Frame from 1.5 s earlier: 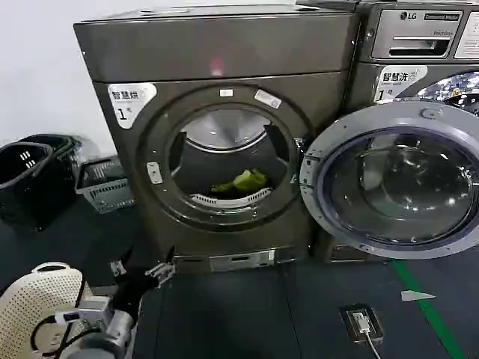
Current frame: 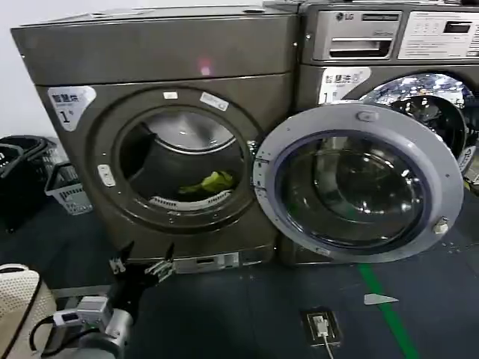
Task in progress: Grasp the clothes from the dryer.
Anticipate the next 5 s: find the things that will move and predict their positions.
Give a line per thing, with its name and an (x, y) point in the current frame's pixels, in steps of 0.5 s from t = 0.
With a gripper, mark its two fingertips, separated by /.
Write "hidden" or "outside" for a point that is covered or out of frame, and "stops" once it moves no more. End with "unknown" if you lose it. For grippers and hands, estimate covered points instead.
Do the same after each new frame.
yellow-green cloth: (210, 183) (206, 184) (205, 189) (207, 197) (209, 205) (208, 212) stops
black robot gripper: (134, 241)/(173, 242) (134, 238)/(174, 240) (134, 236)/(174, 238) (134, 235)/(174, 236) (135, 233)/(175, 234) (137, 230)/(178, 232) (153, 207)/(189, 209) (174, 179)/(205, 182) (200, 176)/(222, 182) (205, 192)/(215, 203) (211, 208)/(208, 225)

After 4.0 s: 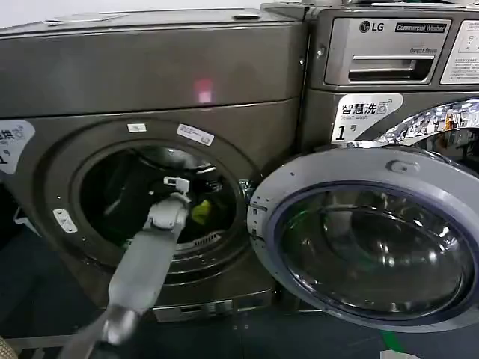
yellow-green cloth: (208, 213) (208, 213) (208, 213) (208, 213) (208, 213) (207, 214) (204, 212) (204, 197) (180, 196) (176, 199) (171, 200)
black robot gripper: (200, 176)/(222, 182) (205, 192)/(215, 203) (211, 208)/(208, 225) (204, 214)/(202, 232) (203, 217)/(201, 228) (205, 215)/(204, 219) (214, 196)/(216, 200) (203, 166)/(207, 168) (169, 155)/(174, 156) (163, 156)/(167, 157) (162, 158)/(166, 159)

